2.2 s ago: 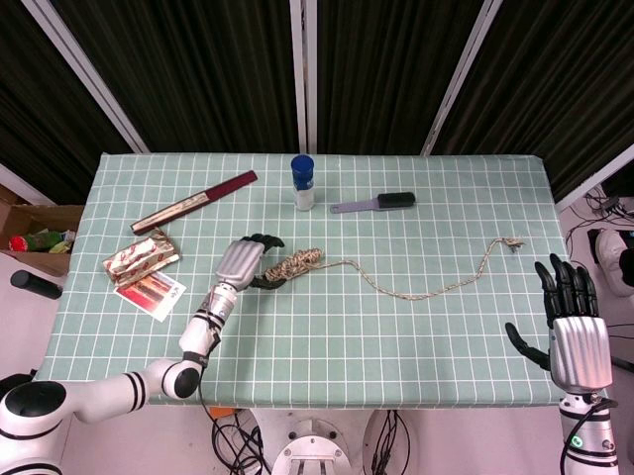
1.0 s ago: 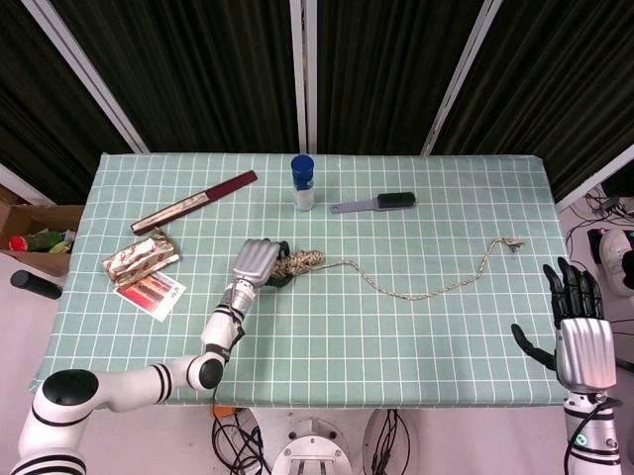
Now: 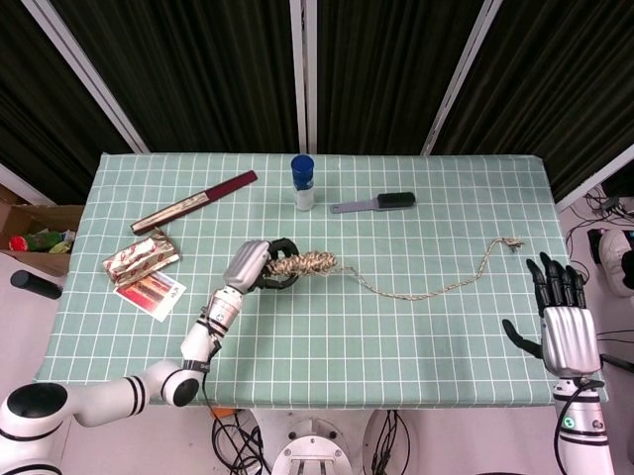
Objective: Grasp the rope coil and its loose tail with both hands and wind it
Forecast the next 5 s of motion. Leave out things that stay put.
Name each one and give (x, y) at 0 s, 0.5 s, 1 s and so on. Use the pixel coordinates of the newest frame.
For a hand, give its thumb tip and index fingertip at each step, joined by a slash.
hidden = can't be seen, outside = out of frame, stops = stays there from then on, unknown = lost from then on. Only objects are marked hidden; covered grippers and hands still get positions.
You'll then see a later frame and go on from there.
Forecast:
beige braided rope coil with loose tail: (319, 265) (309, 266) (305, 270) (305, 270) (306, 271) (308, 272) (309, 272) (308, 269) (312, 270) (337, 280) (351, 255)
left robot hand: (297, 276)/(296, 257) (286, 280)/(285, 257) (281, 284)/(281, 261) (282, 284)/(282, 262) (285, 285)/(284, 262) (286, 286)/(286, 263) (287, 286)/(287, 263) (287, 283)/(287, 260) (292, 283)/(292, 259) (319, 292)/(320, 270) (341, 271)/(340, 251)
right robot hand: (505, 321)/(529, 260) (541, 284)/(552, 227) (514, 264)/(519, 218) (495, 257)/(499, 225) (487, 255)/(489, 235) (484, 255)/(486, 244) (484, 254)/(486, 247) (472, 252)/(474, 246) (449, 247)/(450, 240) (396, 219)/(395, 212) (351, 186)/(351, 179)

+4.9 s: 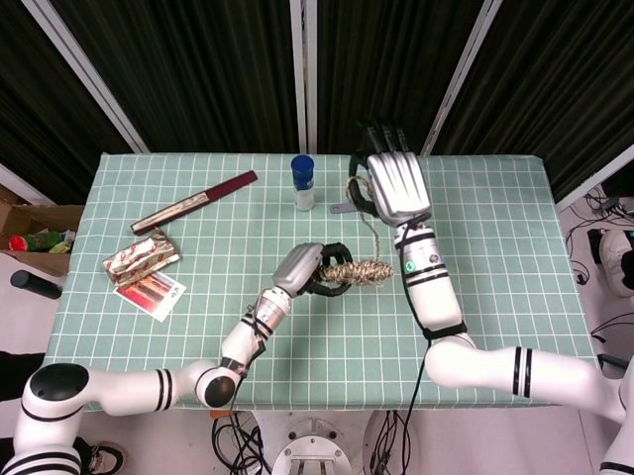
beige braided rope coil with loose tail: (361, 267) (311, 205) (273, 178) (248, 176) (245, 192) (260, 219) (319, 262) (337, 257) (303, 214) (286, 186) (271, 184)
left robot hand: (350, 283)/(350, 263) (306, 221)/(299, 204) (271, 191)/(258, 176) (247, 187)/(230, 171) (241, 204)/(226, 185) (254, 237)/(241, 209) (305, 279)/(307, 250) (331, 271)/(332, 248) (313, 222)/(306, 199) (286, 201)/(275, 179) (268, 197)/(257, 174)
right robot hand: (352, 182)/(352, 174) (348, 203)/(347, 196) (376, 246)/(375, 239) (416, 271)/(414, 264) (440, 271)/(439, 264) (448, 263)/(447, 256) (397, 230)/(396, 223) (319, 209)/(318, 201) (294, 226)/(293, 218) (334, 250)/(333, 243) (388, 261)/(387, 254)

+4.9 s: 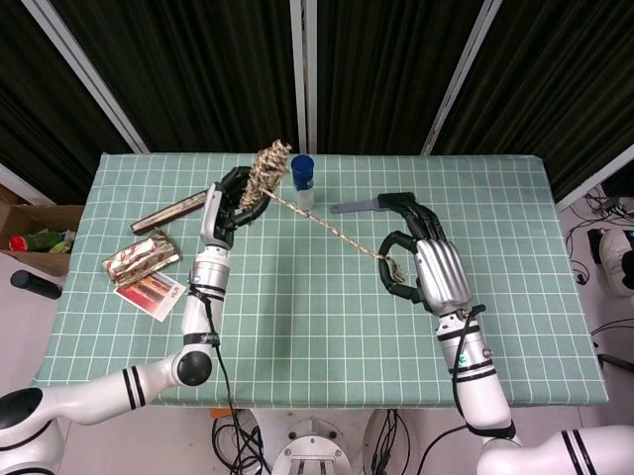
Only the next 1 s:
beige braided rope coil with loose tail: (270, 181) (271, 195) (266, 201)
left robot hand: (268, 193)/(257, 171) (267, 212)/(257, 187) (263, 219)/(255, 191)
right robot hand: (382, 261)/(381, 254) (411, 258)/(410, 251) (429, 276)/(456, 208)

